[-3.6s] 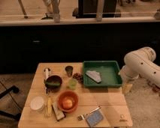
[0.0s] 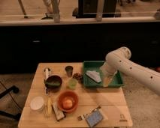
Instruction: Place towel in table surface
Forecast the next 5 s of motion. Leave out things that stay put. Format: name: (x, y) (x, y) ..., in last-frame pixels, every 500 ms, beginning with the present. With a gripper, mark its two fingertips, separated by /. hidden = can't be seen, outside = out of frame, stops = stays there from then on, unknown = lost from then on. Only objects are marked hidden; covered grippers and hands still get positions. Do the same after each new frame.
robot's right gripper: (104, 86)/(100, 70) (103, 85)/(99, 69) (102, 85)/(99, 69) (99, 84)/(97, 69) (97, 84)/(95, 69) (96, 84)/(94, 70) (97, 83)/(95, 68) (97, 82)/(96, 67) (97, 81)/(96, 67) (95, 83)/(93, 69) (93, 84)/(91, 70)

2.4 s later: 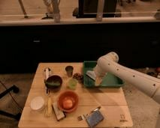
robot's right gripper: (96, 85)/(93, 70) (97, 83)/(95, 68) (97, 82)/(96, 67) (97, 81)/(96, 67) (94, 83)/(93, 69) (93, 84)/(92, 70) (93, 85)/(91, 71) (92, 86)/(91, 72) (92, 87)/(90, 73) (91, 88)/(90, 75) (92, 89)/(90, 76)

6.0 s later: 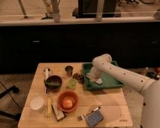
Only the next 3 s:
robot's right gripper: (91, 82)/(90, 80) (92, 84)/(91, 76) (95, 86)/(93, 73) (95, 86)/(94, 73) (95, 86)/(94, 73) (95, 83)/(94, 77) (95, 80)/(95, 79)

